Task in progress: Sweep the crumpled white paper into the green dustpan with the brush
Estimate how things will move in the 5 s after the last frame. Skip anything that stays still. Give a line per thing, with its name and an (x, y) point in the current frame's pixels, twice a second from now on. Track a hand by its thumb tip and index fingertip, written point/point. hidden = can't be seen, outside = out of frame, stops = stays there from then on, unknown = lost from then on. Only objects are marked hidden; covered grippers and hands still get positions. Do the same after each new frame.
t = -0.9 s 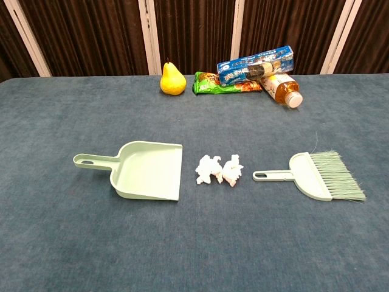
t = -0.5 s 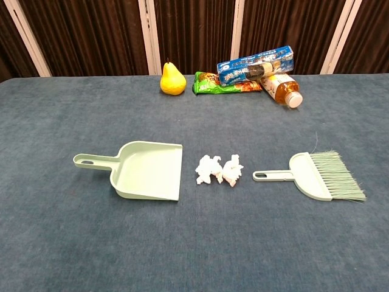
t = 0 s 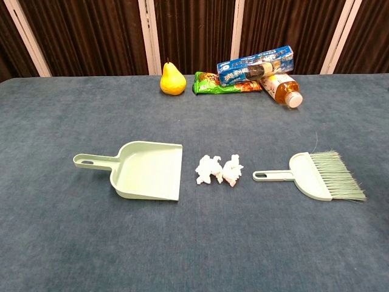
green hand brush: (317, 176) (317, 176) (317, 176) (317, 176) (318, 177) (306, 174) (287, 158) (277, 141) (278, 137) (280, 138) (273, 146)
left robot hand: outside outside outside outside outside outside (0, 149)/(11, 98) (22, 149)/(49, 102) (68, 165)/(86, 139) (90, 169)/(100, 154) (103, 169)/(110, 157)
right robot hand: outside (300, 158)/(283, 130) (287, 175)/(277, 156) (285, 180)/(277, 163) (282, 186)/(277, 172) (272, 172)/(269, 159) (265, 142)/(264, 129) (268, 119)/(267, 106) (275, 113)/(273, 101) (278, 114)/(276, 101) (267, 122)/(266, 108)

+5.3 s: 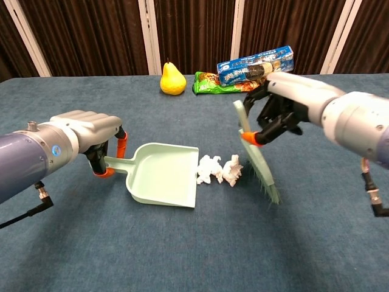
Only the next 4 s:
green hand brush: (258, 157) (201, 154) (206, 133) (236, 115) (293, 106) (336, 120) (319, 163) (299, 184) (299, 184)
crumpled white paper: (209, 170) (179, 174) (158, 180) (148, 183) stops
crumpled white paper: (232, 170) (186, 163) (166, 161) (159, 163) stops
left robot hand: (113, 171)/(120, 159) (120, 175)/(126, 162) (121, 175)/(126, 162) (116, 170)/(127, 144) (89, 155)/(110, 103) (37, 148)/(62, 82) (6, 158)/(27, 81) (0, 159)/(10, 83) outside
right robot hand: (242, 135)/(244, 120) (179, 124)/(186, 112) (193, 99)/(202, 84) (233, 82)/(242, 60) (293, 77)/(301, 52) (336, 100)/(337, 78) (332, 142)/(320, 108) (336, 150)/(313, 88) outside

